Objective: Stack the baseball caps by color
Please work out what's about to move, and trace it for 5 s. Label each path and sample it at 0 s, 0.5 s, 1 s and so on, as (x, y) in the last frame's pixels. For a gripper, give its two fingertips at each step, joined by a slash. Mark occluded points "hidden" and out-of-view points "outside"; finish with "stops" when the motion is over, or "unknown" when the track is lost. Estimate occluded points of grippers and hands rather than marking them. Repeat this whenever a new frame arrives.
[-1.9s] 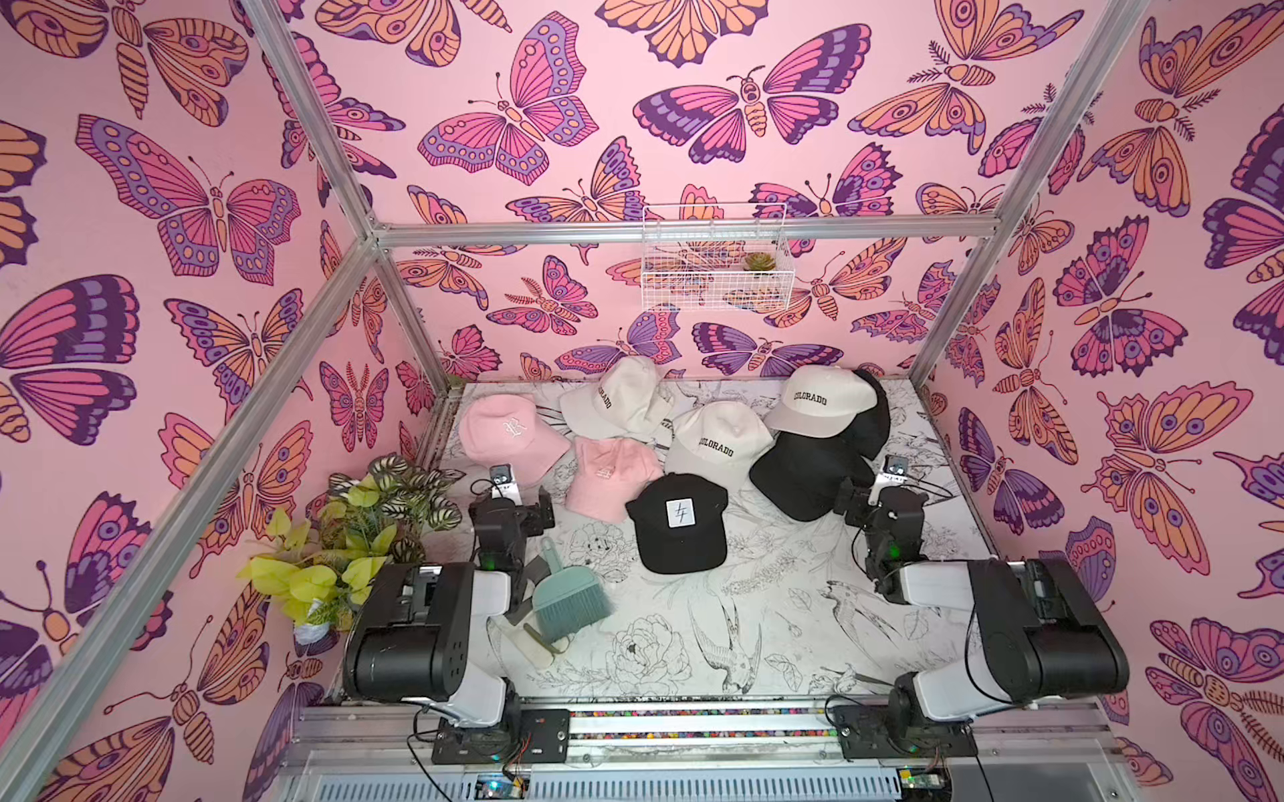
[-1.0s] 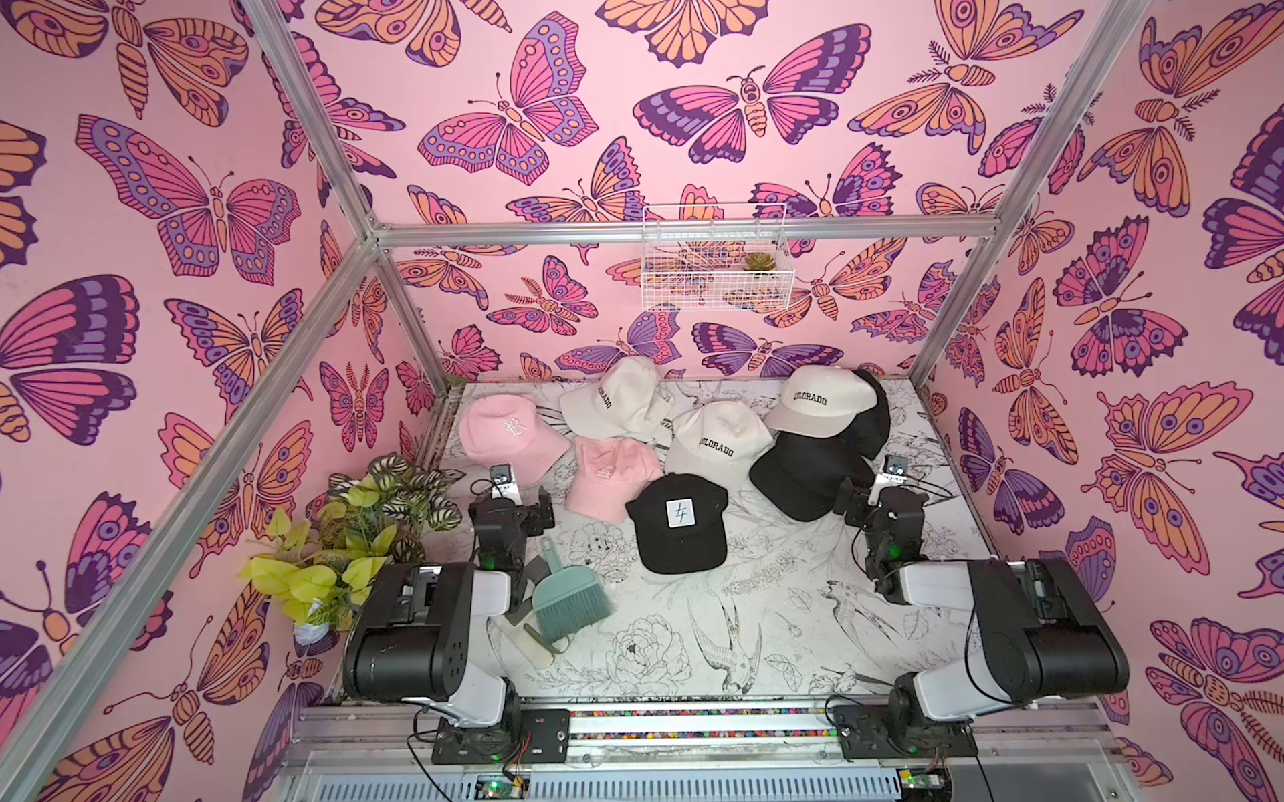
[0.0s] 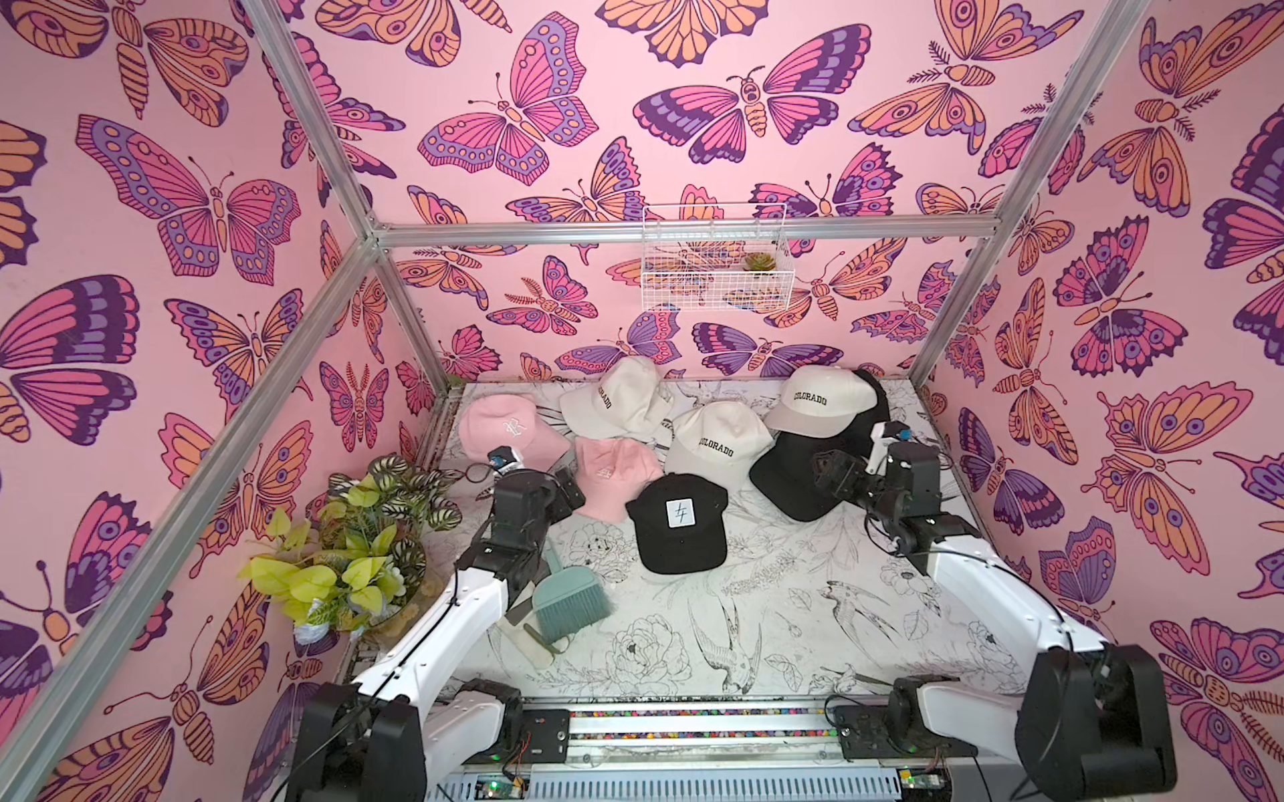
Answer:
black cap with white patch: (678, 523) (678, 523) (678, 525) (678, 550) (706, 484) (703, 479) (695, 470) (709, 461) (711, 470) (705, 474) (700, 476)
robot's left gripper: (525, 496)/(569, 473) (619, 539)/(659, 521) (632, 562)/(672, 543) (636, 574)/(674, 553) (648, 556)/(676, 531) (669, 516)/(679, 498) (664, 485)/(665, 484) (674, 469)/(674, 468) (674, 480)/(674, 479) (670, 479)/(670, 478) (661, 481)/(661, 480)
robot's right gripper: (814, 457)/(854, 476) (709, 476)/(746, 479) (675, 494)/(709, 485) (697, 518)/(699, 517) (720, 456)/(722, 456) (722, 457)/(723, 458) (750, 448)/(766, 467) (750, 436)/(753, 459) (738, 427)/(734, 444) (733, 447)/(738, 457) (732, 453)/(734, 458)

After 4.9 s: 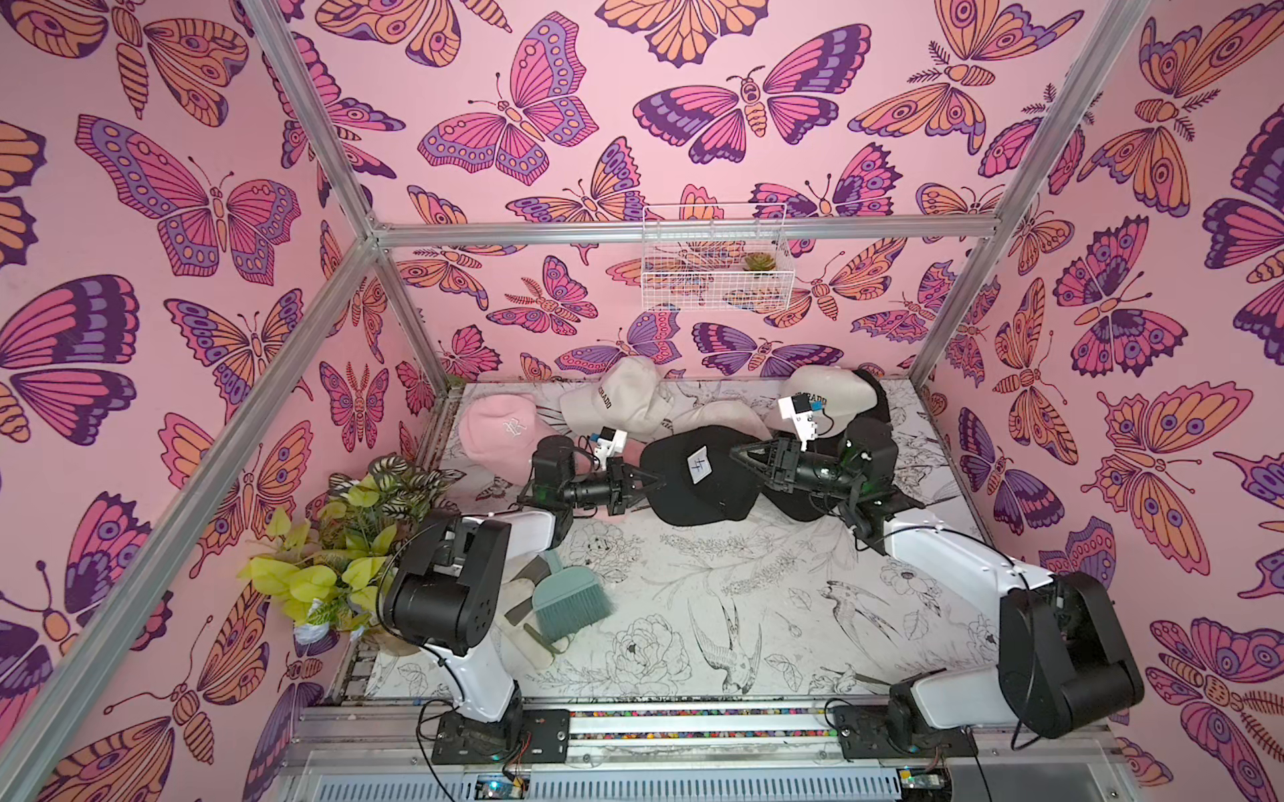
black cap with white patch: (700, 475) (697, 478) (710, 499) (711, 544) (698, 552) stops
robot's left gripper: (664, 482)/(664, 481) (659, 483)/(660, 482) (613, 498)/(640, 477) (580, 498)/(618, 480) (601, 516)/(640, 501) (621, 550)/(659, 536) (626, 547)/(664, 532) (633, 528)/(669, 510) (638, 521)/(672, 501) (647, 515)/(679, 496) (651, 518)/(682, 497)
robot's right gripper: (732, 451)/(734, 457) (732, 456)/(733, 457) (727, 477)/(728, 476) (710, 550)/(710, 547) (702, 512)/(702, 510) (694, 504)/(703, 478) (781, 455)/(821, 460) (844, 459)/(874, 487) (849, 457)/(872, 486) (841, 439)/(852, 463) (842, 445)/(843, 446)

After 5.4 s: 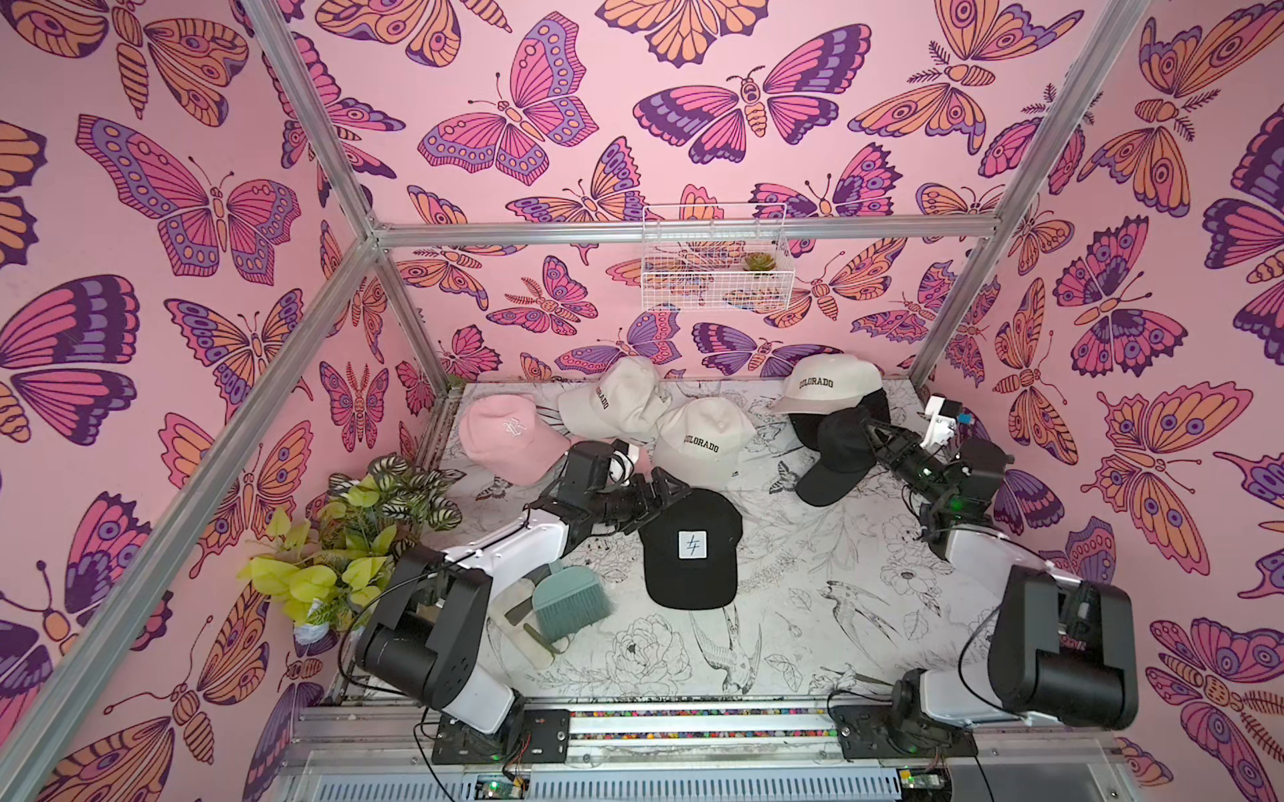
plain black cap: (841, 453) (827, 429) (781, 390) (741, 385) (721, 392) (711, 405) (716, 411) (716, 418) (707, 427) (708, 435) (708, 441)
robot's left gripper: (659, 510)/(688, 489) (684, 474)/(702, 447) (703, 446)/(712, 415) (712, 410)/(711, 392) (694, 397)/(694, 396) (679, 400)/(679, 399) (685, 406)/(685, 405) (684, 412)/(684, 411) (674, 424)/(674, 423) (672, 418)/(672, 417) (674, 432)/(675, 431)
robot's right gripper: (863, 422)/(863, 422) (851, 396)/(852, 397) (801, 356)/(801, 357) (777, 360)/(777, 360) (762, 389)/(763, 399) (792, 412)/(788, 435) (766, 398)/(757, 409) (736, 396)/(728, 411) (754, 411)/(754, 417) (739, 437)/(754, 452) (732, 415)/(734, 427)

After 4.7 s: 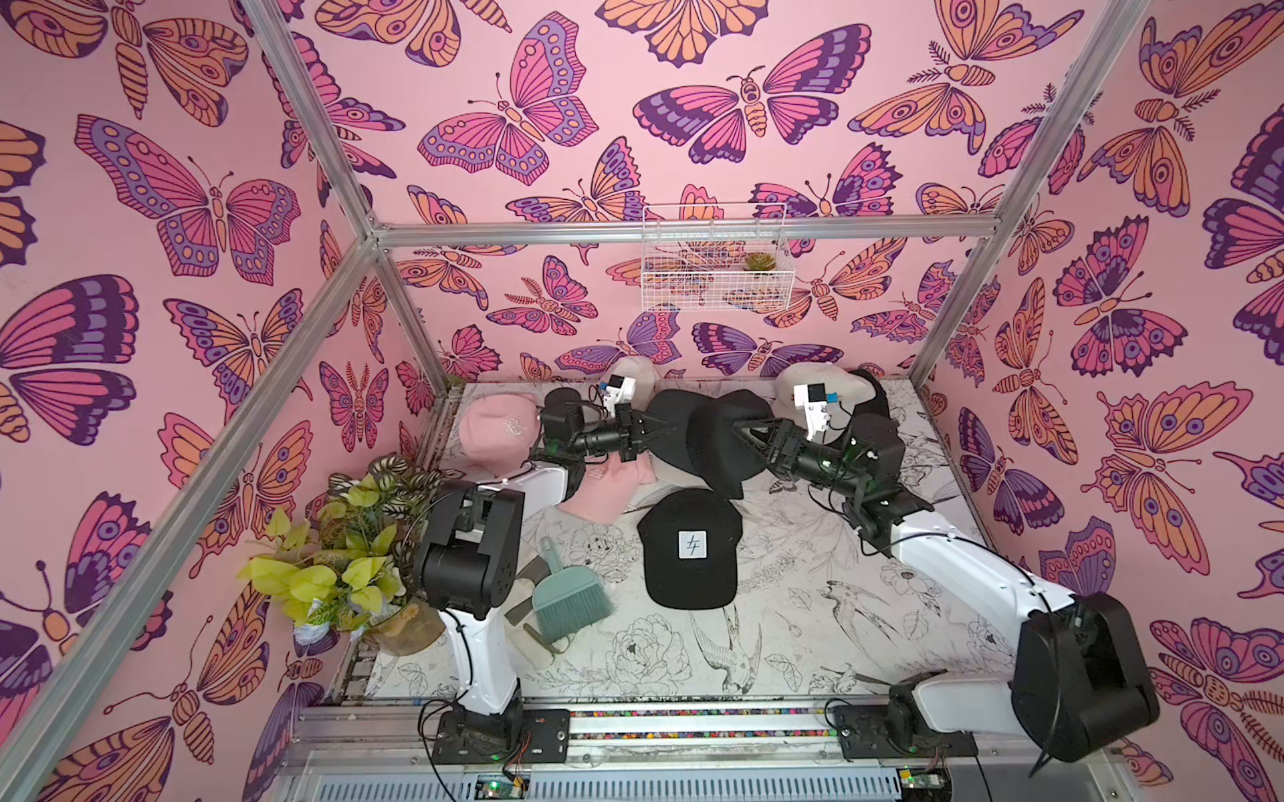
plain black cap: (708, 439) (708, 440) (711, 439) (718, 438) (718, 465) (710, 516) (705, 544) (703, 545) (697, 547) (686, 551) (677, 556)
robot's left gripper: (675, 426)/(675, 425) (674, 433)/(674, 432) (670, 432)/(671, 431) (646, 441)/(660, 427) (619, 427)/(650, 436) (648, 456)/(663, 494) (689, 507)/(692, 556) (691, 530)/(691, 558) (691, 542)/(691, 543) (679, 511)/(679, 512) (667, 503)/(667, 504)
robot's right gripper: (734, 426)/(745, 442) (735, 416)/(735, 424) (736, 424)/(736, 425) (729, 419)/(730, 418) (711, 499)/(711, 496) (742, 564)/(741, 560) (734, 583)/(733, 579) (732, 584)/(731, 580) (733, 583)/(732, 579) (741, 591)/(731, 558) (740, 578)/(732, 547)

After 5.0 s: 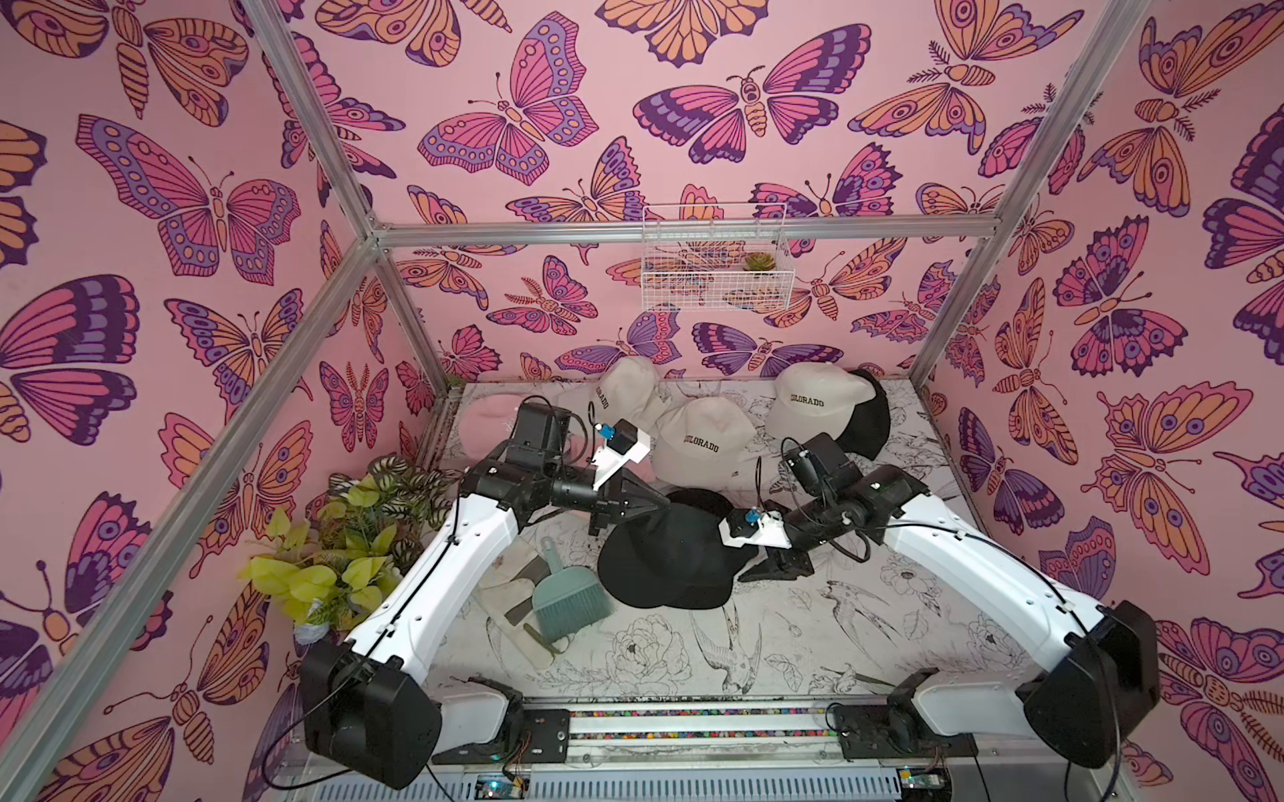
plain black cap: (676, 555) (694, 559) (701, 559) (694, 551) (684, 547) (686, 547) (685, 545) (685, 539) (692, 531) stops
robot's left gripper: (668, 504)/(668, 505) (673, 505)/(673, 506) (668, 503)/(669, 503) (659, 501)/(660, 502) (638, 490)/(654, 495) (615, 518)/(647, 518) (635, 569)/(639, 569) (641, 559)/(646, 559) (642, 557)/(649, 556) (635, 552)/(654, 547) (614, 525)/(651, 511)
robot's right gripper: (740, 579)/(731, 547) (751, 556)/(751, 554) (745, 531)/(744, 529) (731, 517)/(731, 515) (717, 516)/(739, 490) (730, 532)/(765, 515) (712, 574)/(740, 560) (714, 555)/(737, 550) (717, 547)/(744, 544) (766, 478)/(805, 488) (862, 436)/(889, 467)

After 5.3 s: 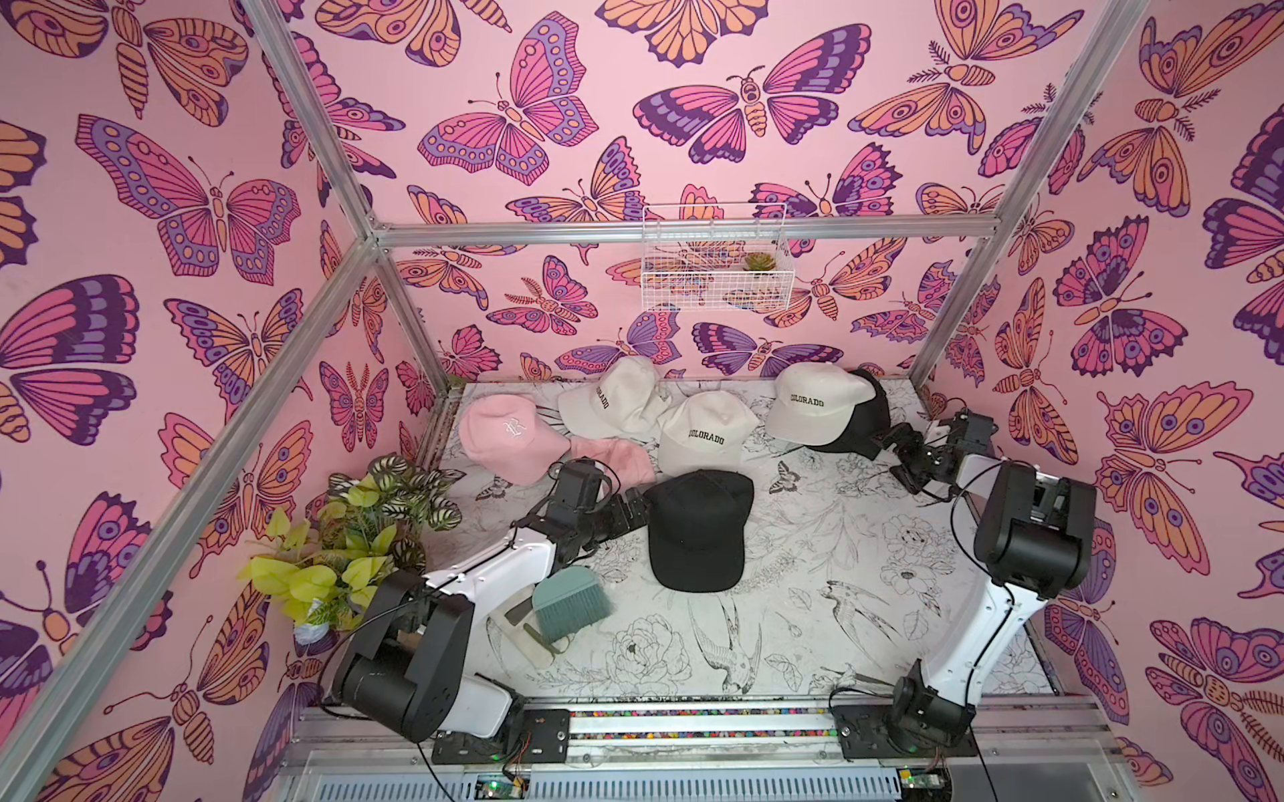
plain black cap: (847, 415) (847, 415) (848, 413) (868, 411) (879, 400) (819, 381) (750, 377) (724, 378) (713, 391) (711, 405) (712, 411)
robot's left gripper: (610, 524)/(649, 506) (606, 521)/(644, 500) (618, 518)/(654, 498) (625, 518)/(660, 499) (639, 505)/(669, 486) (677, 464)/(687, 438) (692, 432)/(691, 406) (698, 409)/(696, 397) (675, 406)/(675, 405) (677, 418)/(677, 417) (684, 436)/(684, 435)
robot's right gripper: (872, 436)/(890, 468) (879, 412)/(886, 444) (875, 409)/(875, 431) (886, 404)/(886, 405) (921, 377)/(921, 379) (832, 350)/(832, 352) (768, 348)/(768, 348) (755, 355)/(755, 355) (764, 386)/(776, 398) (769, 406)/(776, 424) (750, 398)/(753, 416)

